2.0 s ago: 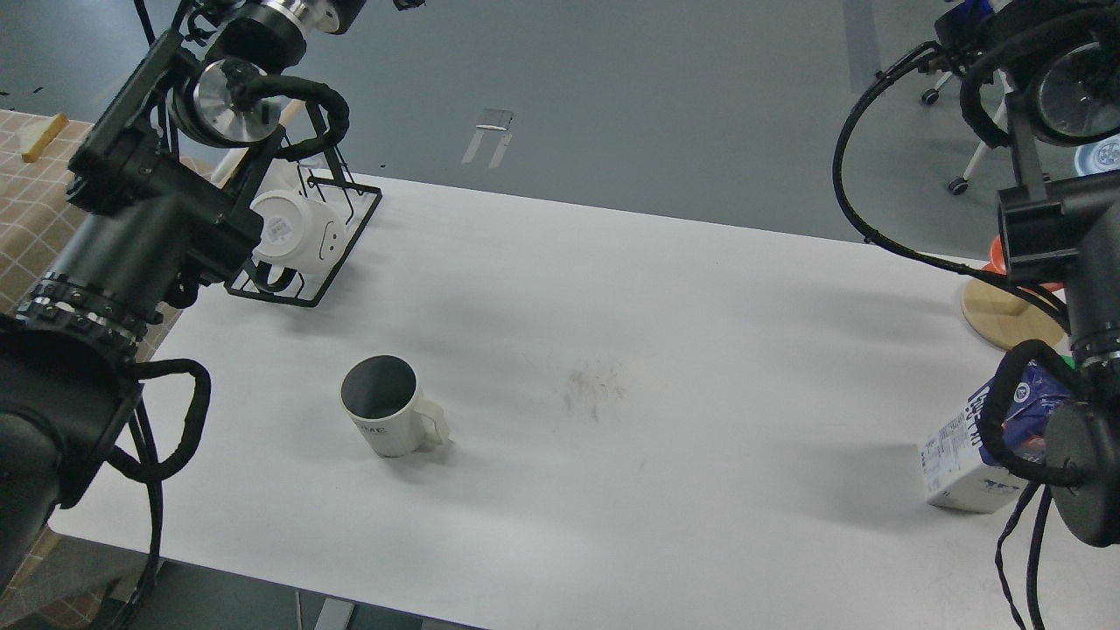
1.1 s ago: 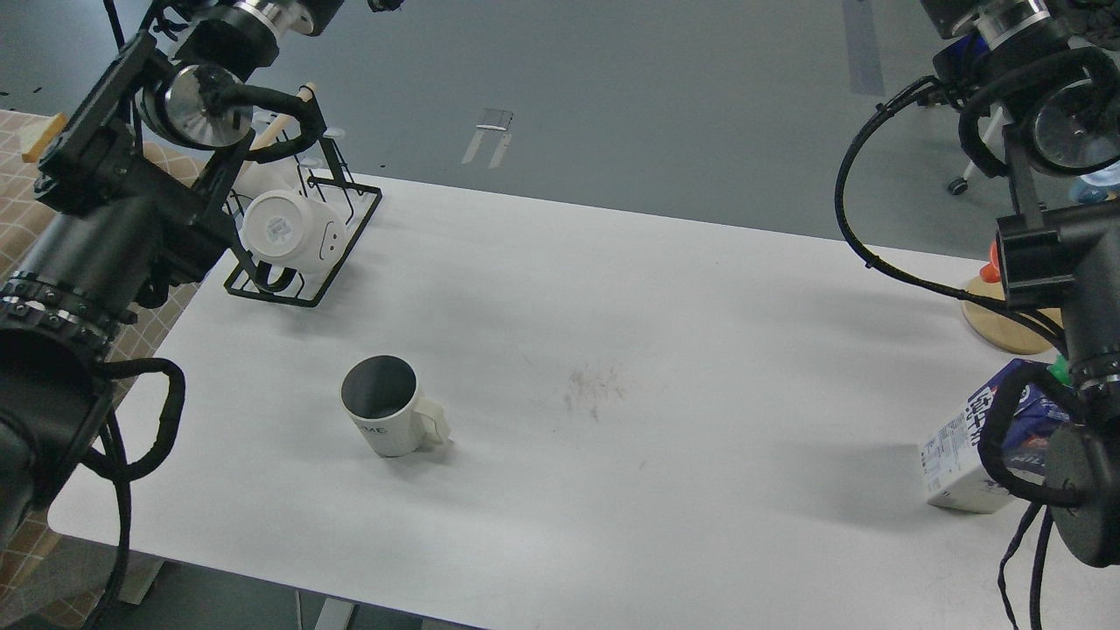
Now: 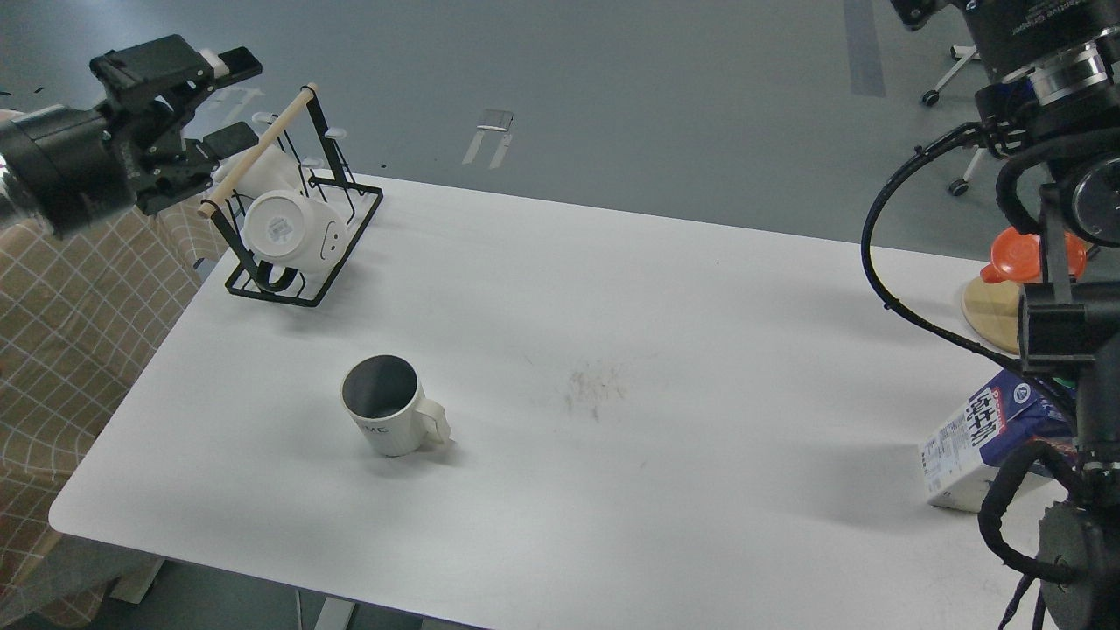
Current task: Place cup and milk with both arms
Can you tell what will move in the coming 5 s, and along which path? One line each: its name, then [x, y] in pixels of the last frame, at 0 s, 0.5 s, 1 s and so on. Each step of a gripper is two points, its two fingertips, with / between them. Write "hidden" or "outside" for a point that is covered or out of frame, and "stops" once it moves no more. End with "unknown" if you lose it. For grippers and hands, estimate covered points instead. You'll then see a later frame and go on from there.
white mug with dark interior: [392, 406] [392, 406] [392, 406] [392, 406] [392, 406] [408, 375] [469, 345] [573, 366] [641, 382] stops
robot's left gripper: [252, 55]/[253, 124] [318, 307]/[265, 300] [394, 357]/[345, 330] [395, 347]/[354, 324] [379, 360]/[372, 356] [378, 372]/[378, 372] [461, 300]/[461, 300] [589, 332]/[589, 332] [625, 362]/[600, 340] [647, 307]/[597, 275] [583, 18]/[539, 73]
robot's right gripper: outside outside outside outside outside outside outside outside outside outside outside/[1076, 2]

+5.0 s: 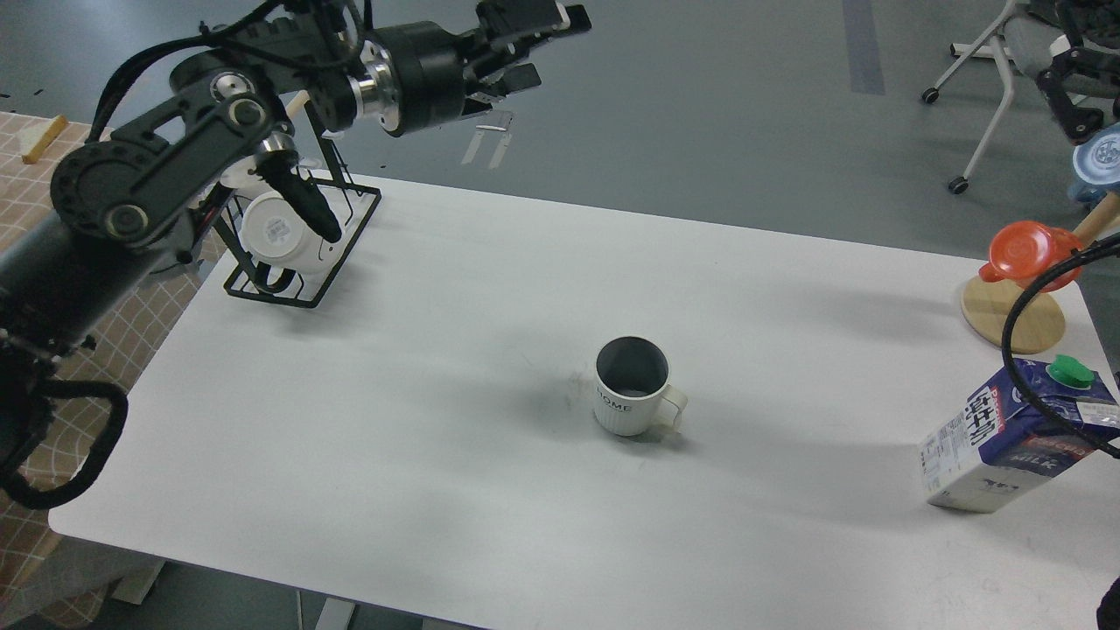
blue and white milk carton: [1017, 436] [1017, 436] [1017, 436] [1017, 436] [1017, 436] [1016, 435] [1011, 427] [1007, 411] [912, 374] [797, 362] [760, 358]
robot's left gripper: outside/[531, 55] outside outside outside outside outside outside outside outside outside outside
robot's right gripper: outside/[1088, 8] outside outside outside/[1067, 522] outside/[1033, 499] [1080, 454]/[985, 447] [1053, 402]/[980, 398] [1049, 390]/[998, 389] [937, 341]/[883, 349] [825, 314]/[769, 332] [764, 317]/[711, 341]

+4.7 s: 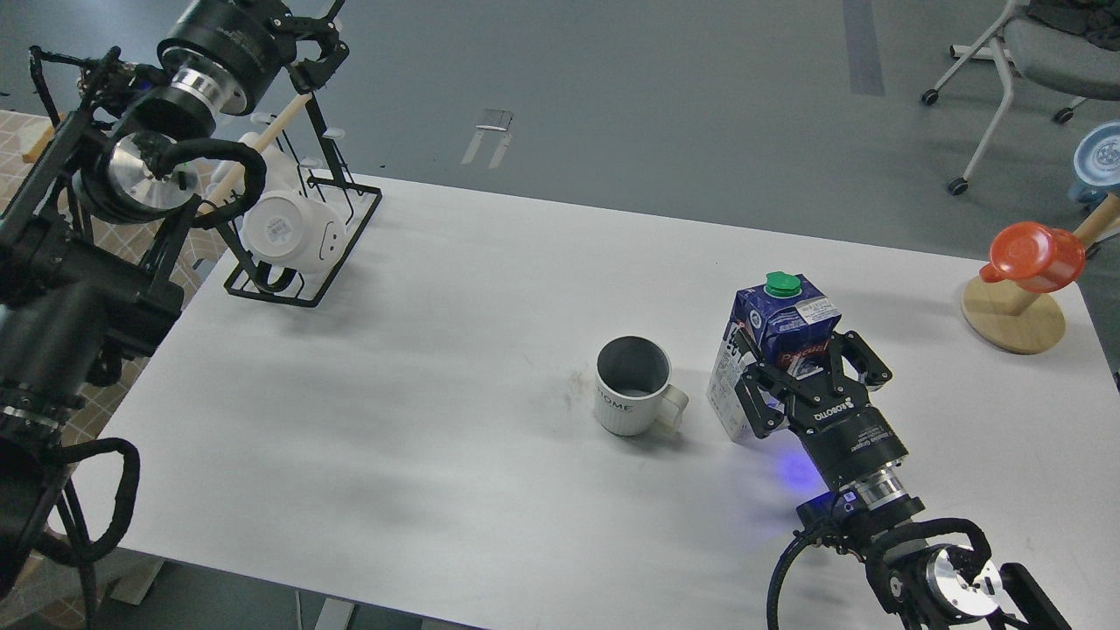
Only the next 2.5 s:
blue and white milk carton: [772, 359] [751, 358] stops
robot's right gripper: [803, 314]/[747, 334] [743, 325]/[691, 352] [792, 314]/[723, 343] [816, 401]/[745, 425] [974, 321]/[883, 340] [1022, 46]/[910, 102]

